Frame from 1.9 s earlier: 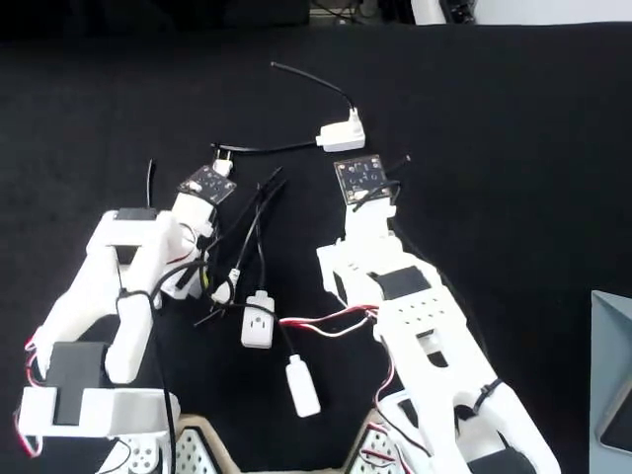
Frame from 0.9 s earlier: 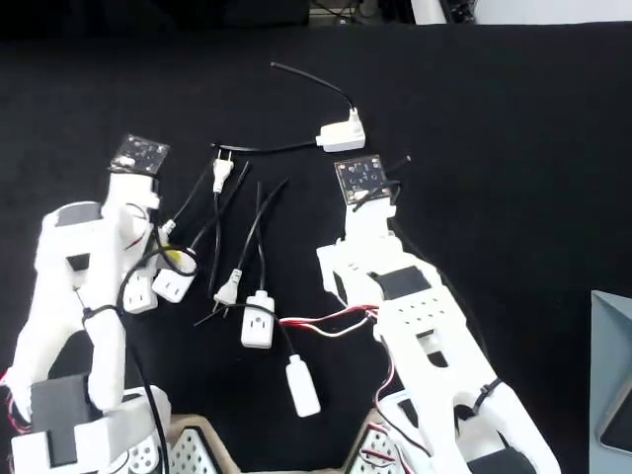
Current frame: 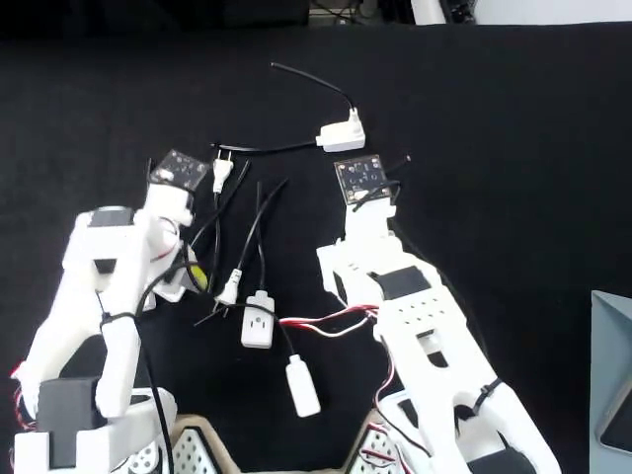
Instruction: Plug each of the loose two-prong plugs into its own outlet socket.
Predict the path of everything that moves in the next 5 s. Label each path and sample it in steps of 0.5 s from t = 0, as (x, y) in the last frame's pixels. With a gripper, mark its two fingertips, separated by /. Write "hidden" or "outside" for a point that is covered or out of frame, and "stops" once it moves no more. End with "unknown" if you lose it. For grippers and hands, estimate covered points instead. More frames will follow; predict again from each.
white outlet socket with black cord: (175, 277) (179, 278) (189, 277) (198, 276) (202, 276) (201, 276) hidden hidden hidden hidden hidden
left gripper: (201, 283)/(164, 270) (205, 292)/(170, 277) (197, 282)/(168, 268) (189, 273)/(166, 259) (143, 272)/(126, 264) (73, 277)/(61, 278) (81, 294)/(71, 299) stops
right gripper: (343, 253)/(360, 249) (343, 253)/(360, 249) (343, 253)/(360, 249) (343, 253)/(360, 249) (302, 262)/(319, 255) (235, 276)/(250, 265) (199, 281)/(211, 269) (189, 280)/(202, 267) (191, 281)/(203, 268) (194, 283)/(207, 270) (198, 286)/(211, 272)

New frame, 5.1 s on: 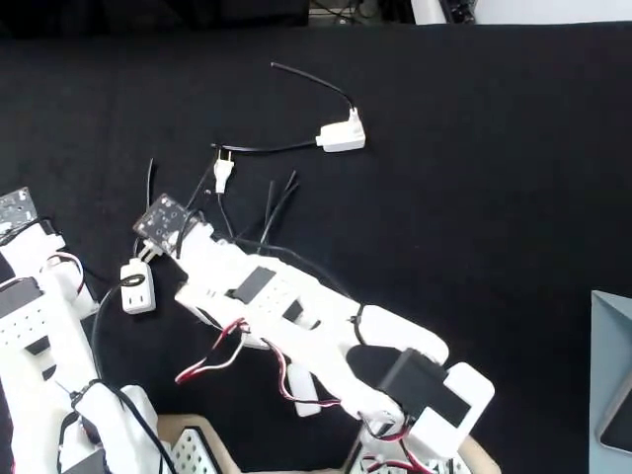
right gripper: (199, 286)/(211, 273) (200, 287)/(211, 273) (196, 278)/(206, 264) (268, 230)/(282, 220) (341, 182)/(358, 176) (347, 175)/(369, 168) (335, 178)/(363, 169) (273, 229)/(301, 220) (252, 259)/(279, 254) (235, 281)/(259, 280) (246, 264)/(264, 263)

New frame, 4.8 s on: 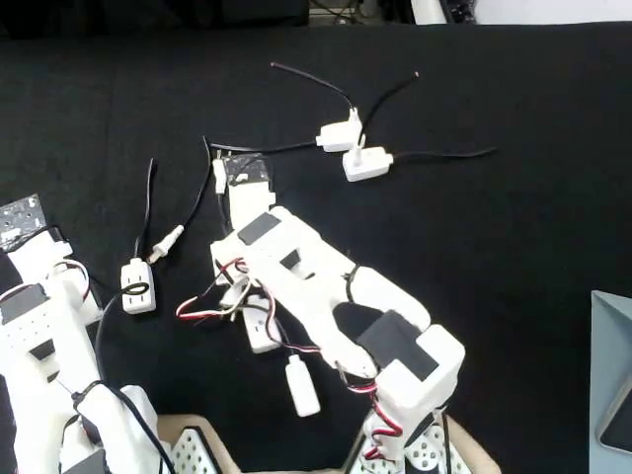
white two-prong plug with black cord: (235, 294) hidden (314, 239) (304, 232) (299, 229) (300, 223) (298, 219) (293, 218) (288, 217) (280, 215) (257, 233)
left gripper: (89, 302)/(80, 306) (90, 303)/(81, 307) (90, 303)/(81, 307) (90, 303)/(81, 307) (90, 303)/(81, 307) (90, 303)/(81, 307) (93, 299)/(84, 303) (97, 292)/(88, 295) (102, 284)/(93, 287) (127, 248)/(119, 250) (168, 214)/(161, 214)
right gripper: (229, 287)/(248, 287) (271, 229)/(288, 227) (309, 233)/(327, 229) (291, 231)/(315, 225) (287, 230)/(312, 223) (290, 225)/(312, 220) (290, 223)/(309, 218) (285, 224)/(304, 219) (281, 225)/(299, 219) (272, 227)/(292, 219) (247, 245)/(267, 234)

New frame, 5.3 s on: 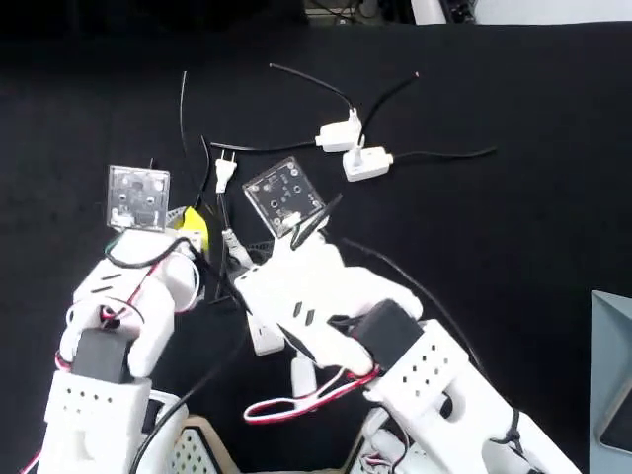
white two-prong plug with black cord: (238, 250) (242, 258) (237, 276) (250, 307) (283, 281) (316, 254) (344, 233) (353, 230) (360, 227) stops
white outlet socket with black cord: (265, 327) (265, 327) (265, 327) hidden hidden hidden (264, 326) (261, 321) (241, 300) (214, 273) hidden
left gripper: (190, 207)/(184, 207) (218, 222)/(213, 220) (181, 220)/(176, 219) (228, 250)/(223, 247) (234, 261)/(222, 256) (241, 272)/(220, 264) (249, 286)/(222, 276) (266, 308)/(237, 297) (259, 304)/(229, 290) (235, 275)/(207, 257) (243, 275)/(219, 252)
right gripper: (230, 260)/(248, 247) (235, 270)/(252, 256) (224, 283)/(245, 267) (234, 307)/(243, 282) (268, 281)/(282, 264) (301, 255)/(321, 246) (329, 234)/(353, 231) (336, 231)/(362, 228) (344, 228)/(371, 226) (349, 226)/(375, 225) (349, 226)/(375, 225)

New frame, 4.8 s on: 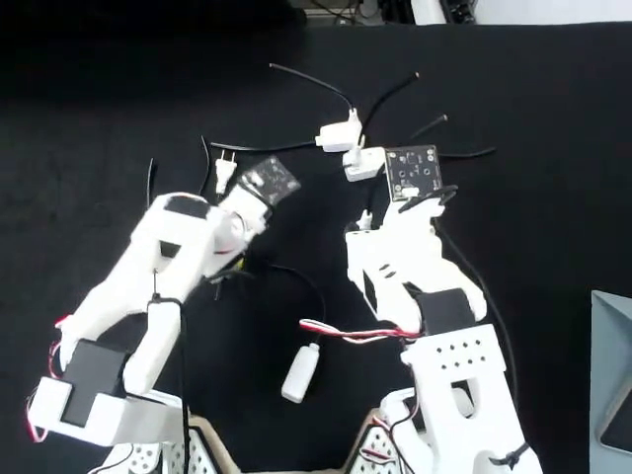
white two-prong plug with black cord: (364, 226) (364, 226) (364, 226) (364, 226) (364, 226) (364, 226) (364, 226) (364, 226) (355, 229) (310, 247) (259, 275)
white outlet socket with black cord: hidden (247, 264) (250, 270) (252, 276) (252, 281) (251, 284) (248, 287) stops
left gripper: (238, 271)/(214, 249) (250, 280)/(227, 258) (247, 280)/(223, 256) (244, 279)/(219, 255) (253, 289)/(227, 266) (266, 301)/(237, 279) (261, 301)/(233, 277) (234, 278)/(209, 262) (208, 262)/(187, 253) (182, 271)/(174, 270) (167, 270)/(161, 270)
right gripper: (349, 226)/(375, 225) (349, 226)/(375, 225) (349, 226)/(375, 225) (349, 226)/(375, 225) (349, 226)/(375, 225) (349, 226)/(375, 225) (349, 226)/(375, 225) (348, 226)/(375, 225) (339, 230)/(366, 228) (296, 251)/(321, 243) (245, 281)/(266, 268)

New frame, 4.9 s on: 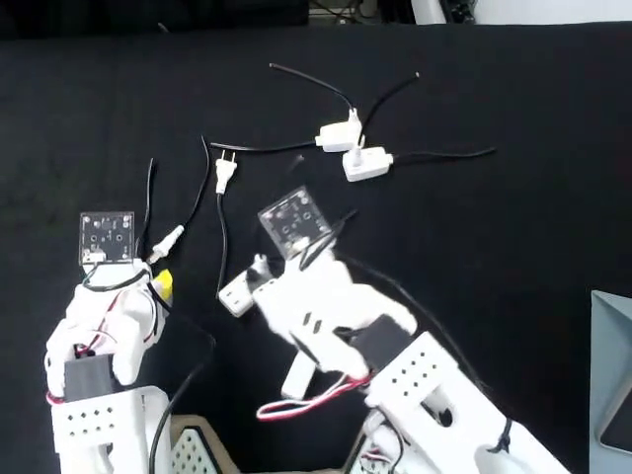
white two-prong plug with black cord: (264, 272) (240, 288) (231, 293) (233, 290) (235, 290) hidden hidden (279, 194) hidden (336, 178) (304, 188)
white outlet socket with black cord: (245, 291) hidden hidden hidden hidden hidden hidden (285, 199) hidden (318, 188) (293, 204)
left gripper: (167, 270)/(161, 270) (167, 270)/(161, 270) (167, 270)/(161, 270) (167, 270)/(161, 270) (168, 272)/(162, 272) (168, 272)/(162, 272) (168, 272)/(162, 272) (168, 272)/(162, 272) (169, 275)/(163, 275) (123, 267)/(117, 268) (117, 267)/(112, 269)
right gripper: (250, 277)/(272, 265) (226, 295)/(246, 280) (217, 299)/(238, 284) (219, 296)/(240, 282) (223, 301)/(242, 285) (228, 303)/(243, 285) (229, 292)/(245, 276) (265, 202)/(287, 190) (330, 178)/(349, 173) (255, 204)/(283, 194) (218, 241)/(243, 228)

